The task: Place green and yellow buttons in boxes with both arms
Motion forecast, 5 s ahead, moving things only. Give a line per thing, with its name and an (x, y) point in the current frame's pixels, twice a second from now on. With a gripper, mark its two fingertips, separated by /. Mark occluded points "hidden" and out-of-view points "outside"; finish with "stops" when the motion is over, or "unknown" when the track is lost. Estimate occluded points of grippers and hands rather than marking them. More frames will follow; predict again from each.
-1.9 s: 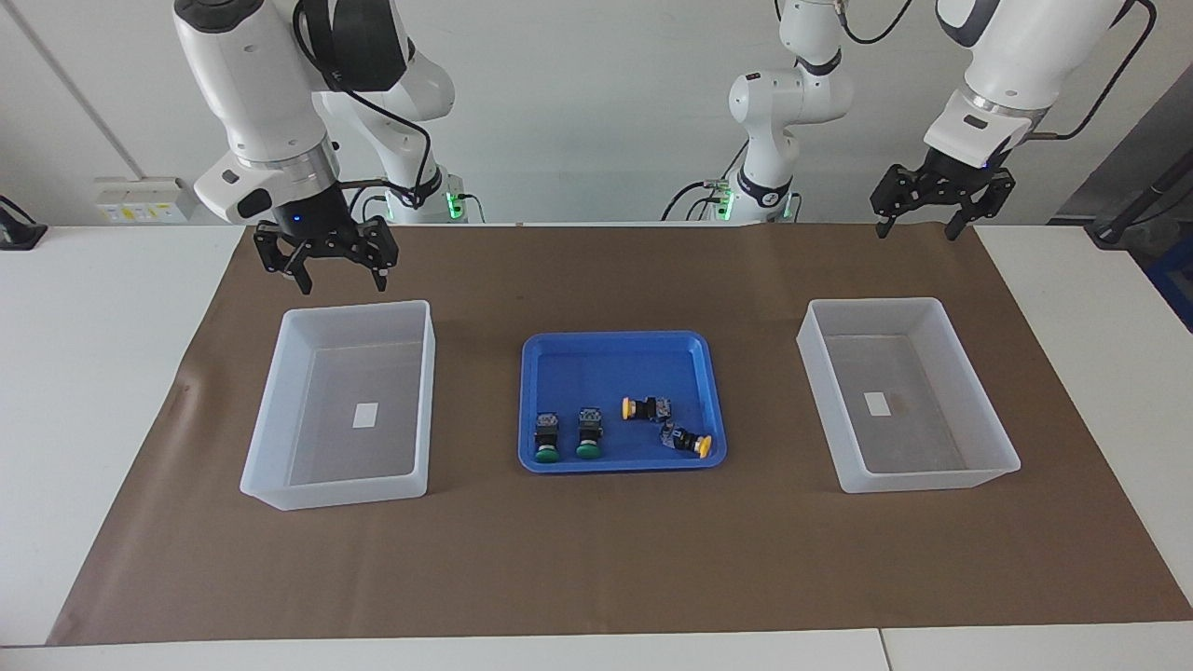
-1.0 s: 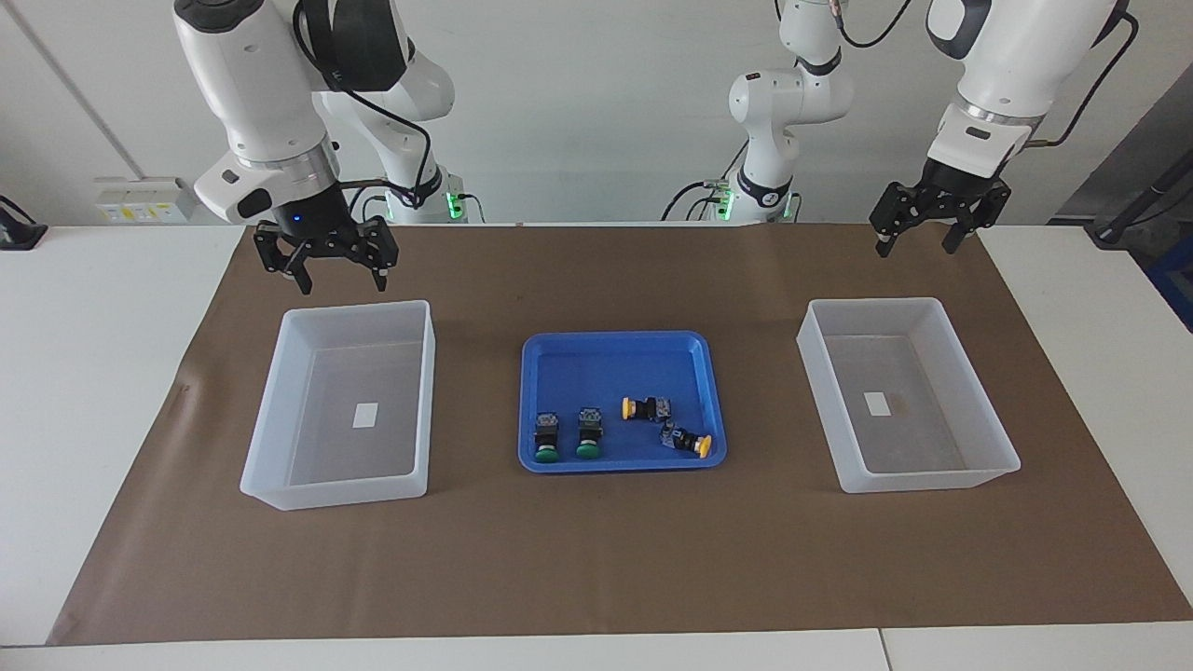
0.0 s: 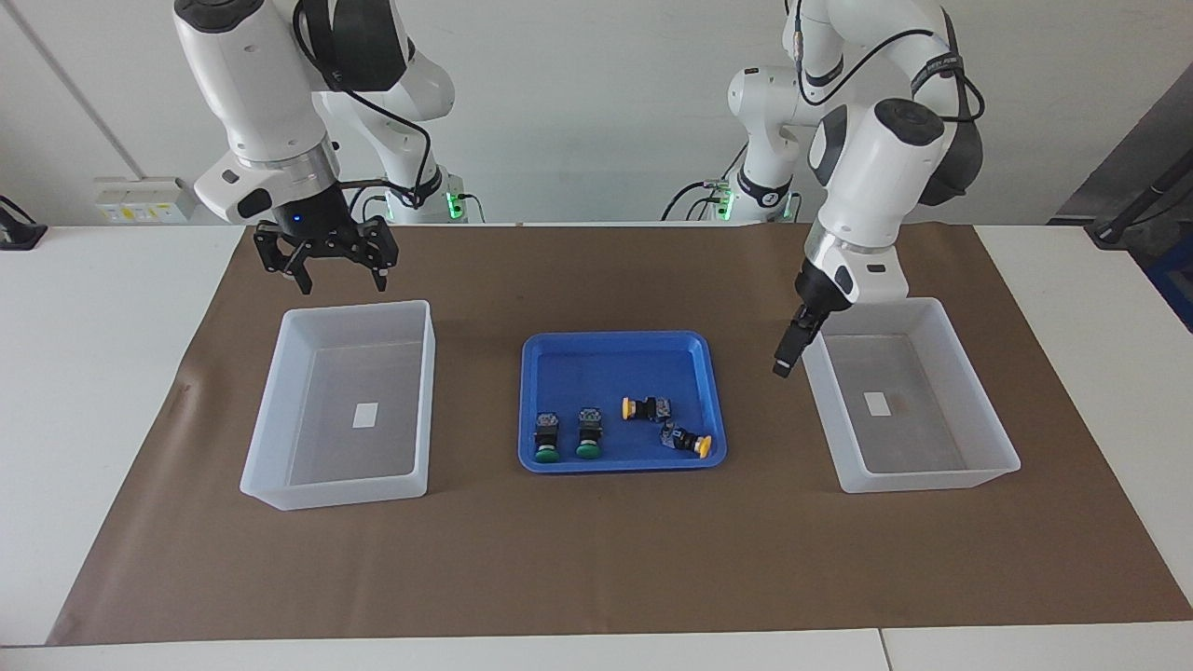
yellow button: (688, 442) (688, 442) (688, 442) (688, 442) (688, 437) (690, 426) (697, 412) (810, 361) (908, 376) (901, 382) (879, 398)
robot's left gripper: (778, 387)/(797, 352) (718, 421)/(732, 383) (695, 438)/(710, 399) (687, 448)/(701, 411) (684, 446)/(694, 420) (684, 434)/(690, 421) (737, 373)/(745, 360) (862, 372)/(872, 360) (906, 381)/(917, 372) (889, 381)/(904, 372) (880, 376)/(912, 351)
robot's right gripper: (310, 289)/(379, 286) (310, 289)/(379, 286) (310, 289)/(379, 286) (310, 289)/(379, 286) (310, 289)/(379, 286) (310, 289)/(379, 286) (310, 289)/(379, 286) (310, 289)/(379, 286) (310, 289)/(379, 286) (295, 290)/(363, 289) (391, 324)/(454, 321)

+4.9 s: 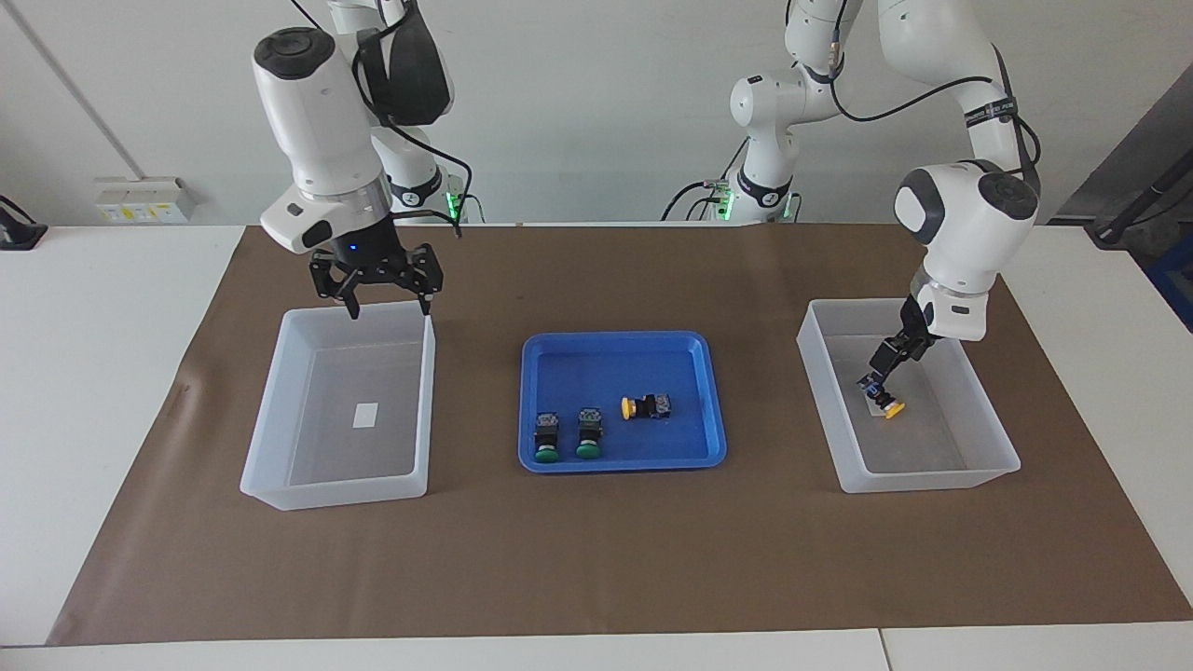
yellow button: (645, 408) (645, 408) (645, 408) (645, 408) (645, 408) (645, 408) (645, 408) (647, 405) (663, 387) (733, 366) (825, 354)
green button: (589, 434) (589, 434) (589, 434) (589, 434) (594, 431) (507, 410) (417, 394) (355, 422) (340, 462) (343, 469) (346, 470)
robot's left gripper: (882, 379)/(915, 357) (829, 380)/(848, 344) (754, 401)/(739, 359) (742, 413)/(725, 370) (731, 413)/(714, 371) (709, 419)/(694, 378) (662, 421)/(655, 383) (650, 417)/(648, 398) (684, 389)/(686, 369) (816, 375)/(818, 355) (888, 371)/(894, 353)
robot's right gripper: (361, 315)/(426, 311) (495, 365)/(553, 363) (563, 406)/(616, 406) (573, 430)/(609, 429) (584, 429)/(606, 428) (548, 415)/(572, 415) (411, 388)/(438, 388) (337, 419)/(364, 416) (332, 461)/(357, 457) (324, 470)/(360, 465) (322, 457)/(379, 448)

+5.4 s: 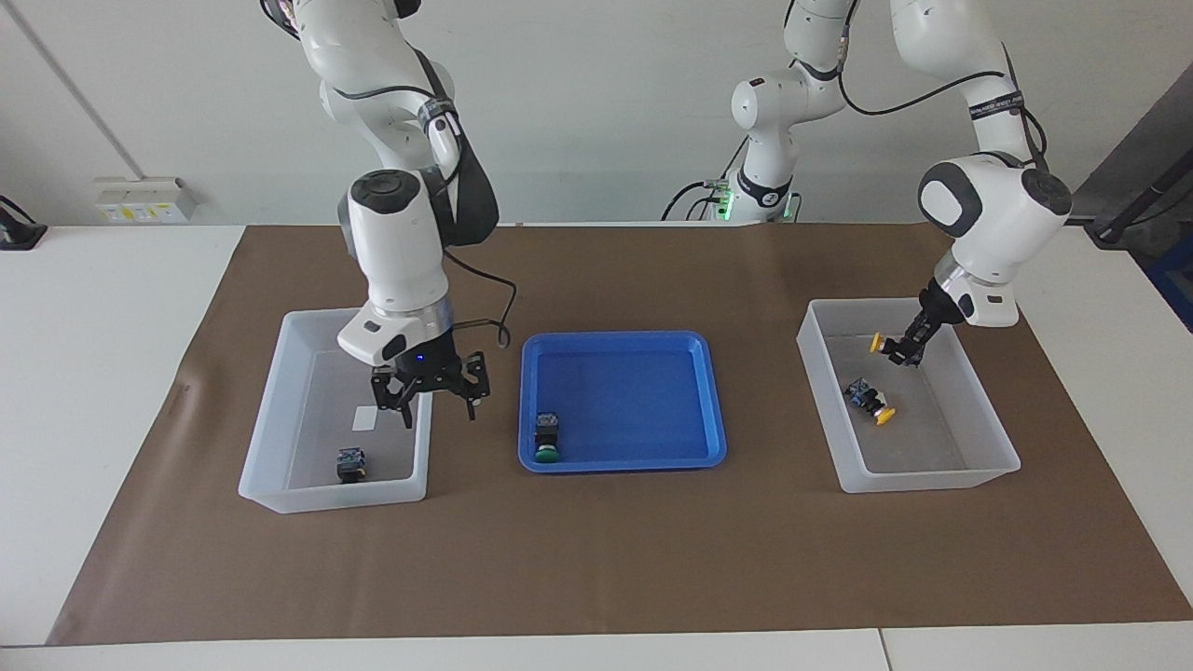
green button: (546, 438) (546, 438) (546, 438) (546, 438) (550, 438) (512, 422) (422, 411) (335, 427) (311, 448) (319, 466) (321, 468)
robot's left gripper: (899, 360)/(908, 347) (899, 364)/(920, 339) (910, 329)/(950, 307) (830, 300)/(888, 295) (847, 249)/(913, 252) (868, 229)/(936, 233) (874, 241)/(942, 247) stops
robot's right gripper: (411, 423)/(468, 415) (514, 422)/(565, 416) (527, 429)/(573, 424) (529, 433)/(574, 428) (535, 434)/(572, 430) (526, 426)/(550, 424) (412, 402)/(439, 403) (314, 418)/(341, 417) (304, 451)/(331, 448) (301, 467)/(337, 462) (288, 453)/(352, 448)

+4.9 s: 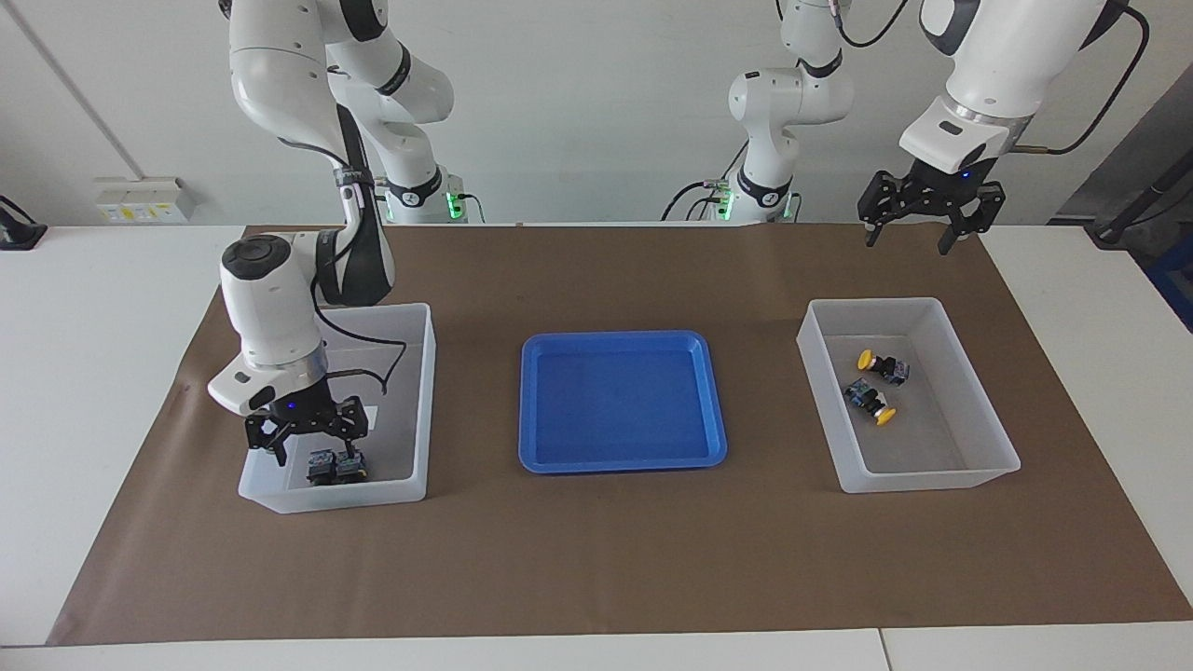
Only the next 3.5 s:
robot's right gripper: (284, 463)/(347, 456) (326, 380)/(390, 382) (301, 278)/(367, 284) (256, 236)/(324, 241) (253, 256)/(324, 256) (262, 257)/(333, 256) (263, 257)/(333, 256) (252, 251)/(323, 251)

